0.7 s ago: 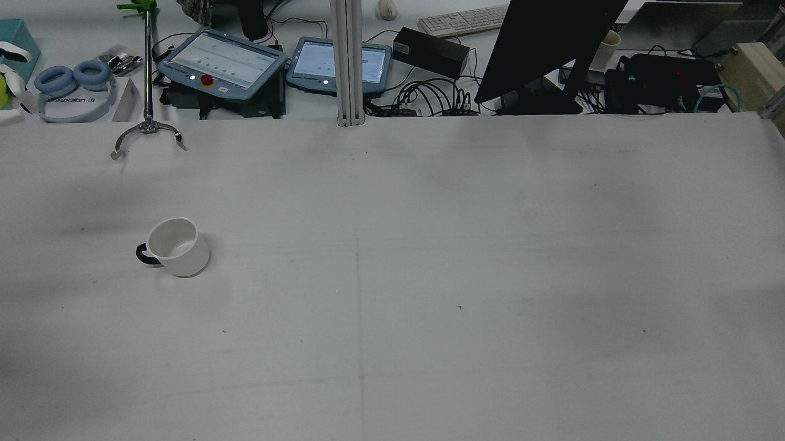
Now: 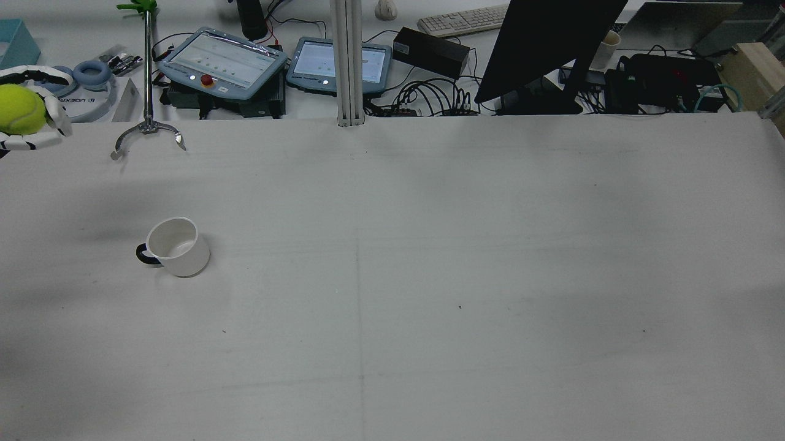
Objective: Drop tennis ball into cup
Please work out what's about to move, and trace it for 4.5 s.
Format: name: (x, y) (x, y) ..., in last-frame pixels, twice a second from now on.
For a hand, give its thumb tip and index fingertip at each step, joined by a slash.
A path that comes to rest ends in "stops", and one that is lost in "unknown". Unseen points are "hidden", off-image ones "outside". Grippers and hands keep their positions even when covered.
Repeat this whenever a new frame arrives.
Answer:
yellow tennis ball: (17, 110) (113, 164) (167, 198) (159, 203) (156, 211) (165, 225) (174, 239) (179, 247) stops
robot hand: (61, 137)/(69, 83) (148, 190)/(161, 140) (197, 220)/(213, 173) (188, 215)/(207, 171) (170, 197)/(186, 155) (134, 153)/(140, 109) (98, 110)/(94, 64) (68, 81)/(59, 33) (51, 79)/(42, 25) (33, 76)/(26, 17)

